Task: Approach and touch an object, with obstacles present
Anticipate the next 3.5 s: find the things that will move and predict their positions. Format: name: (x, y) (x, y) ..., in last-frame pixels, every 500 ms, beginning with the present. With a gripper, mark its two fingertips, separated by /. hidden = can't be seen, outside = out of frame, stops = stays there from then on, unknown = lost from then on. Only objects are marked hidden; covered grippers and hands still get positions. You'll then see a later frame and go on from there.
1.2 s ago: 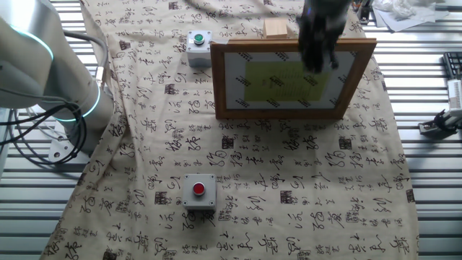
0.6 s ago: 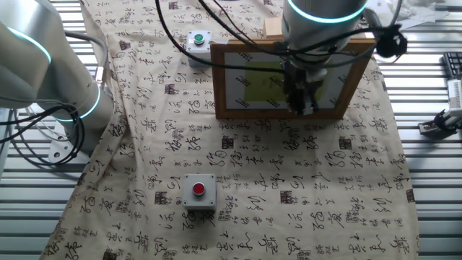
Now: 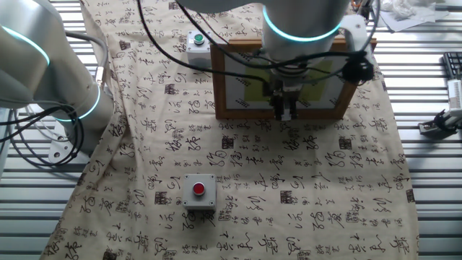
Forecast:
gripper: (278, 110)/(278, 110) (279, 110)/(279, 110) (279, 110)/(279, 110) (279, 110)/(279, 110) (277, 120)/(277, 120) (275, 145)/(275, 145) stops

